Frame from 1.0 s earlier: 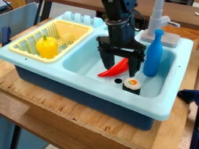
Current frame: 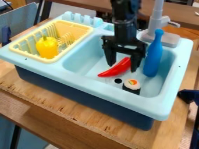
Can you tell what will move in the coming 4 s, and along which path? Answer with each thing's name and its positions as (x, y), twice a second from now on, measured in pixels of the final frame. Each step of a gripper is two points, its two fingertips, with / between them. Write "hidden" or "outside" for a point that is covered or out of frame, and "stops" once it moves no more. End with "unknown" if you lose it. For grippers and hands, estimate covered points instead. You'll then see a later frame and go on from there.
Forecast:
red chili pepper: (117, 69) (116, 70) (115, 71) (112, 73) (107, 71) (103, 67) (99, 68) stops
black robot gripper: (111, 66)/(133, 72) (111, 68)/(129, 73) (111, 71)/(125, 75) (109, 74)/(122, 78) (104, 71)/(116, 76) (101, 67)/(113, 72) (96, 69)/(108, 73) (91, 70)/(107, 75) (89, 64)/(110, 70)

